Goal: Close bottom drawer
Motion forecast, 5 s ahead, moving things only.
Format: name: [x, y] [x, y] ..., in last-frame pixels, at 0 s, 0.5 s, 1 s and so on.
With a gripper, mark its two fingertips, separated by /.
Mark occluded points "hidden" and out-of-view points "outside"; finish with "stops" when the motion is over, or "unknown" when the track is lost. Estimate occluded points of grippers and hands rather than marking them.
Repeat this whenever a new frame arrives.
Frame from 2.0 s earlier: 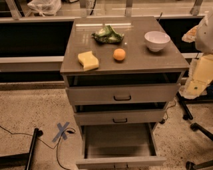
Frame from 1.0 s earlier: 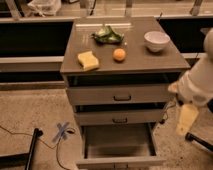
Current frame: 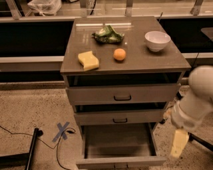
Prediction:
robot gripper with yellow fingers: [164, 116]/[174, 157] [166, 128]/[173, 169] [165, 126]/[173, 166] [153, 135]/[158, 168] [142, 143]/[143, 169] [139, 148]/[142, 169] [135, 158]/[139, 169] [134, 166]/[137, 169] [134, 169]/[136, 169] stops

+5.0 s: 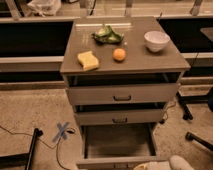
grey drawer with black handle: [120, 147] [120, 147] [120, 147] [120, 147] [120, 147] [120, 145] [119, 142] [119, 136] [118, 132] [118, 128] [117, 126]
robot gripper with yellow fingers: [133, 169]/[135, 169] [132, 169]/[134, 169] [130, 169]/[131, 169] [127, 169]/[127, 169] [126, 167]/[126, 169] [125, 163]/[125, 166] [124, 158]/[124, 160] [123, 151]/[123, 153] [120, 144]/[121, 146] [120, 140]/[121, 142] [120, 135]/[120, 137]

